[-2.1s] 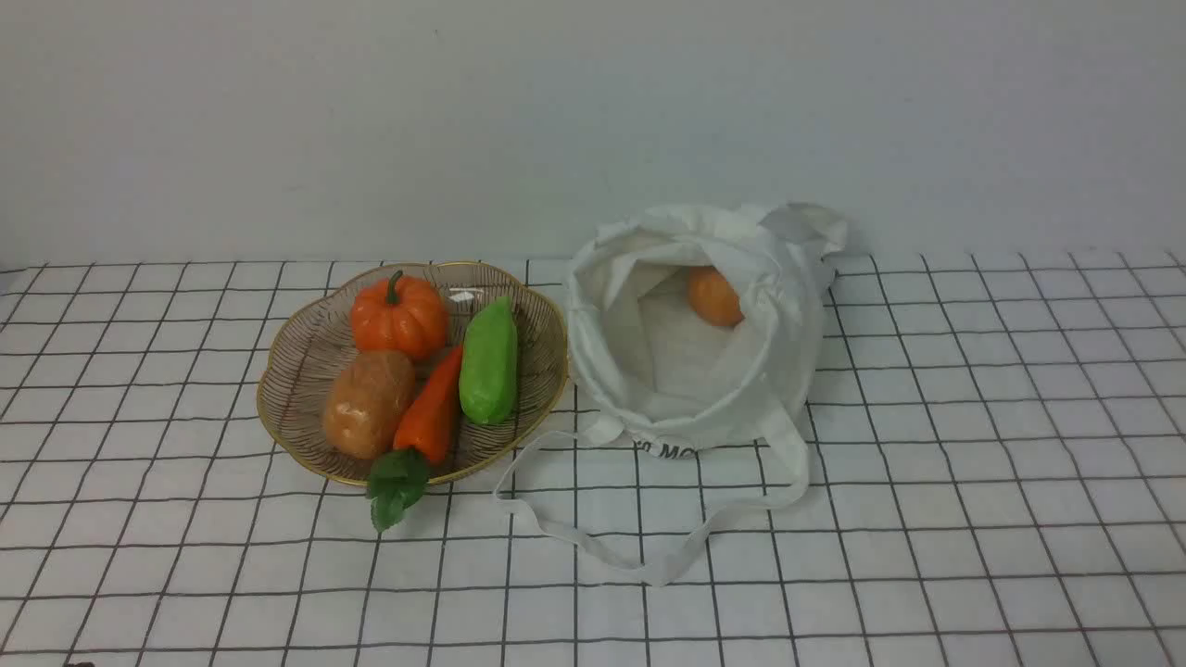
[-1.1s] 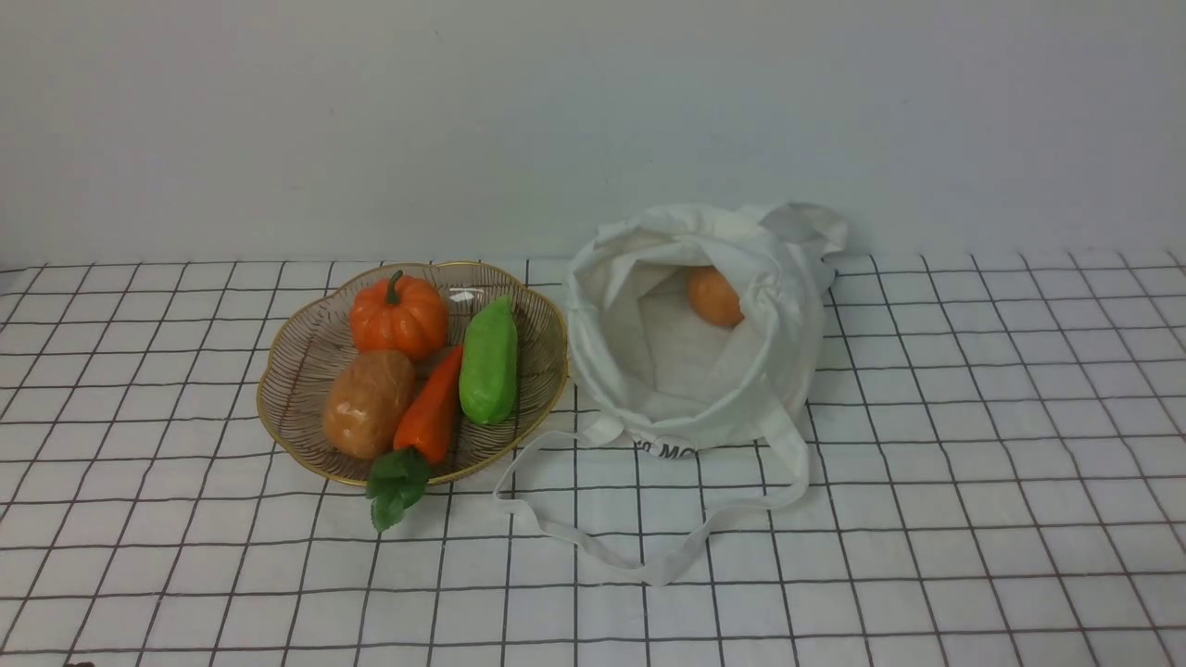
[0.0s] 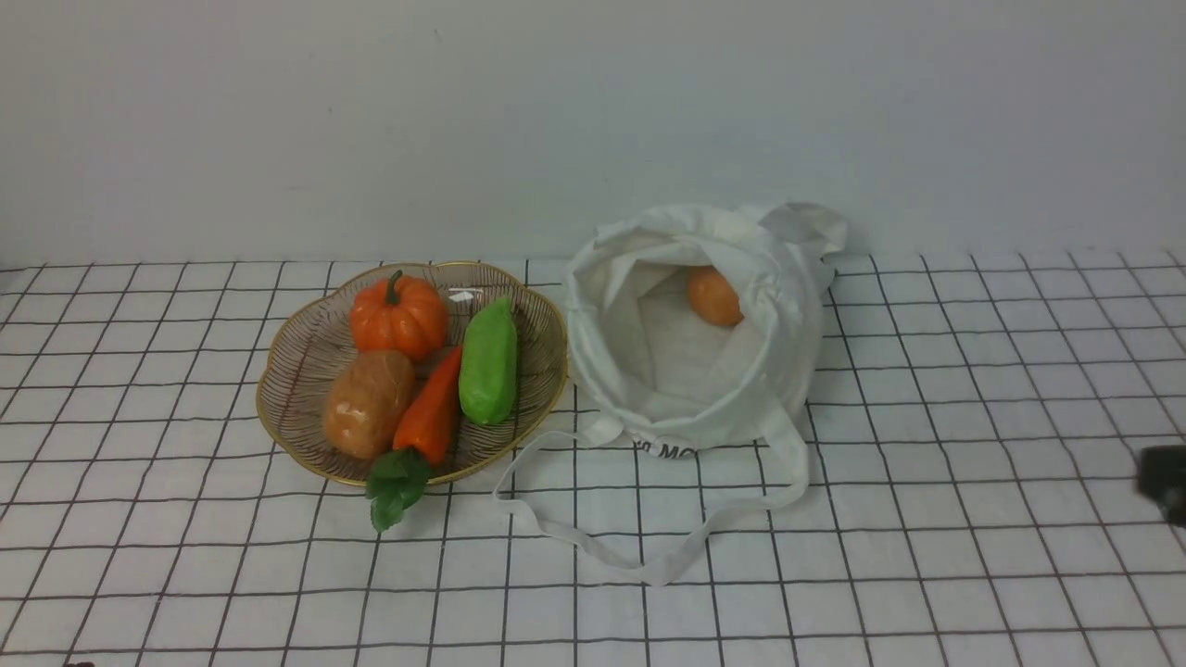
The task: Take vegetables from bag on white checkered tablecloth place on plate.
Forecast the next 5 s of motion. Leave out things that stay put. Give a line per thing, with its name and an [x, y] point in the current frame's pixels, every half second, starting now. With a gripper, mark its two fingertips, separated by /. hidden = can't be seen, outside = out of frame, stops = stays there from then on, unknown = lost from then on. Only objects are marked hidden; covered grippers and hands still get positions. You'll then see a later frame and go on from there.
robot's right gripper: [1175, 465]/[1175, 465] [752, 423]/[758, 421] [630, 361]/[675, 341] [710, 291]/[785, 288] [697, 306]/[768, 300] [683, 318]/[748, 306] [733, 319]/[743, 318] [727, 291]/[746, 291] [671, 282]/[741, 291] [688, 264]/[749, 283] [688, 274]/[737, 289]

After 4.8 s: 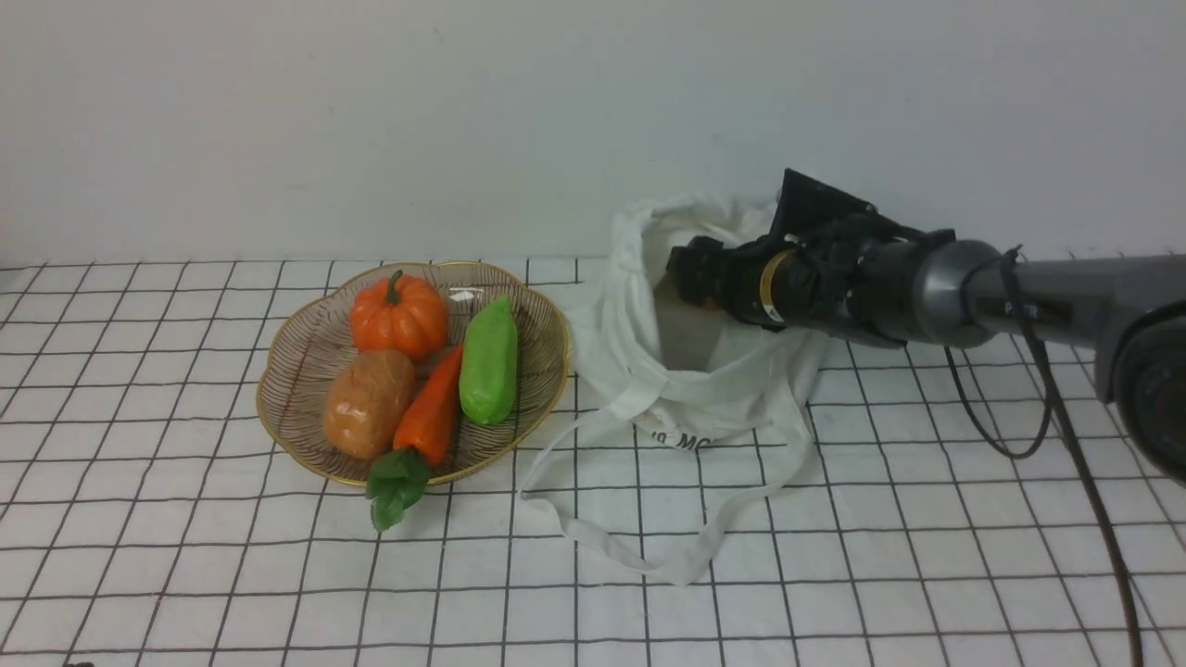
brown potato: hidden hidden [734, 367] [662, 272] [449, 264] [431, 336] [427, 350] stops
robot's right gripper: [688, 273]/[737, 290] [699, 238]/[755, 249] [706, 332]/[769, 328] [674, 312]/[744, 300] [417, 322]/[483, 306] [417, 389]/[504, 363] [589, 257]/[652, 227] [793, 335]/[793, 335] [793, 349]/[793, 349] [832, 316]/[832, 316] outside

